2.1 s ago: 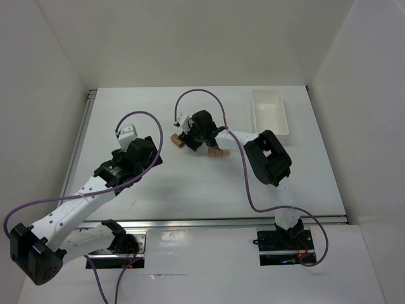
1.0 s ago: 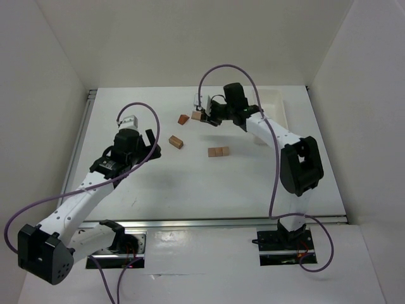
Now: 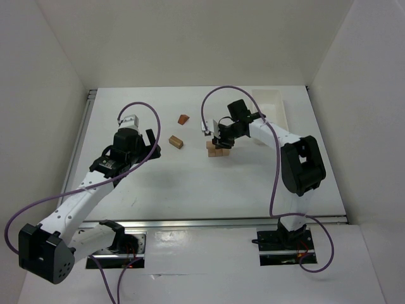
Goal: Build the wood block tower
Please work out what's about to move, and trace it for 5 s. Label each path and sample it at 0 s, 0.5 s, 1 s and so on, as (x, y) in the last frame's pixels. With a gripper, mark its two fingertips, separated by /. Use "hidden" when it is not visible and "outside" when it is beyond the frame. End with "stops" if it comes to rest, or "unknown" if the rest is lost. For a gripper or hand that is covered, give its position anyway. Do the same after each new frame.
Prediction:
robot's left gripper: (139, 152)/(159, 148) (139, 152)/(159, 148) (139, 153)/(160, 149) (140, 154)/(160, 150) (141, 155)/(161, 151) (141, 156)/(161, 152) (141, 156)/(161, 152) (142, 155)/(162, 152) (142, 155)/(162, 152) (142, 156)/(162, 152) (150, 152)/(162, 151)

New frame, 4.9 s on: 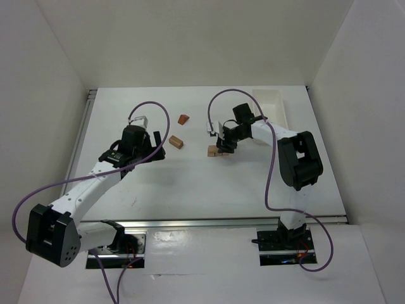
robot's left gripper: (144, 155)/(164, 152) (176, 151)/(176, 151) (201, 156)/(201, 156) (203, 154)/(203, 154) (205, 154)/(205, 154) (206, 153)/(206, 153) (207, 153)/(207, 153) (208, 154)/(208, 154) (206, 151)/(206, 151) (163, 135)/(183, 134) (131, 157)/(153, 149)
robot's right gripper: (218, 152)/(218, 142) (224, 126)/(224, 126) (235, 137)/(235, 137) (235, 142)/(235, 142) (235, 144)/(235, 144) (234, 146)/(234, 146) (235, 146)/(235, 146) (235, 146)/(235, 146) (236, 145)/(236, 145) (225, 134)/(231, 131) (172, 150)/(178, 139)

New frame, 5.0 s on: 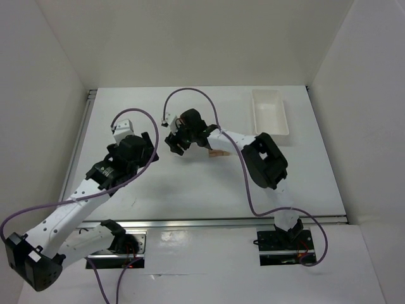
short brown wood block: hidden hidden (180, 145) (216, 129) (218, 142) (219, 143) stops
robot's left gripper: (131, 157)/(153, 149) (127, 162)/(148, 153) (129, 162)/(151, 154) (142, 157)/(163, 153) (153, 151)/(174, 149) stops
robot's right gripper: (172, 150)/(178, 139) (173, 146)/(177, 140) (178, 148)/(180, 142) (215, 133)/(216, 126) (218, 146)/(218, 139) (218, 148)/(218, 141) (219, 150)/(219, 143) stops

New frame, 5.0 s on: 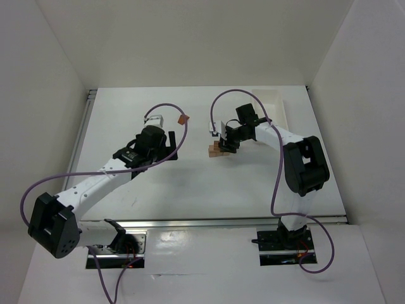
robot's left gripper: (155, 152)/(175, 151) (164, 140)/(184, 142) (171, 115)/(186, 120) (177, 117)/(190, 123) (170, 123)/(185, 129) (169, 121)/(184, 127) (168, 123)/(183, 128) stops
robot's right gripper: (220, 151)/(220, 141) (221, 144)/(222, 132) (228, 135)/(231, 123) (223, 140)/(225, 127) (221, 144)/(221, 134) (220, 145)/(220, 134) (220, 149)/(220, 140) stops

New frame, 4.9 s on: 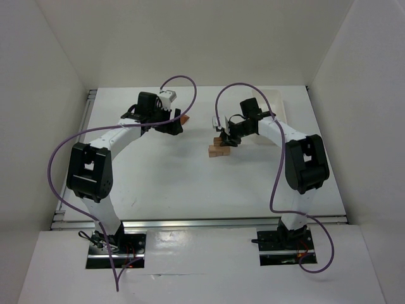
reddish triangular wood block: (184, 119) (184, 119) (184, 119) (184, 119) (184, 119) (184, 119) (184, 119) (184, 119) (184, 119) (183, 119) (190, 110)
robot's left gripper: (168, 126)/(182, 130) (168, 126)/(182, 130) (168, 124)/(182, 129) (168, 125)/(183, 129) (168, 126)/(183, 130) (168, 125)/(183, 130) (173, 112)/(187, 119) (174, 115)/(187, 121) (177, 116)/(188, 120) (182, 115)/(186, 117) (185, 106)/(188, 111)
robot's right gripper: (220, 146)/(219, 139) (220, 148)/(220, 141) (220, 148)/(219, 141) (219, 150)/(218, 143) (219, 150)/(219, 143) (220, 150)/(219, 140) (218, 142)/(219, 122) (219, 130)/(229, 112) (222, 127)/(236, 112) (225, 131)/(239, 116) (233, 132)/(250, 121)

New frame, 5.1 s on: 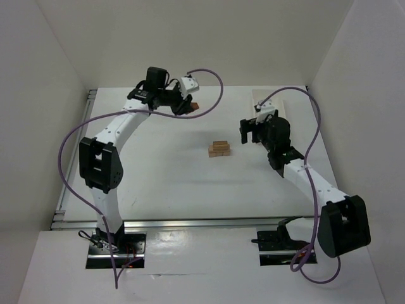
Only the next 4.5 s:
reddish triangular wood block: (193, 107) (216, 127) (224, 138) (223, 140) stops
robot's left gripper: (192, 105)/(195, 111) (216, 124)/(216, 130) (223, 136)/(224, 142) (223, 137)/(224, 143) (224, 139)/(224, 145) (223, 138)/(223, 144) (223, 138)/(223, 145) (223, 139)/(223, 146) (222, 136)/(223, 150) (220, 131)/(223, 149)
robot's right gripper: (241, 128)/(261, 122) (270, 128)/(291, 136) (268, 133)/(289, 140) (268, 134)/(289, 140) (267, 134)/(289, 140) (266, 135)/(287, 140) stops

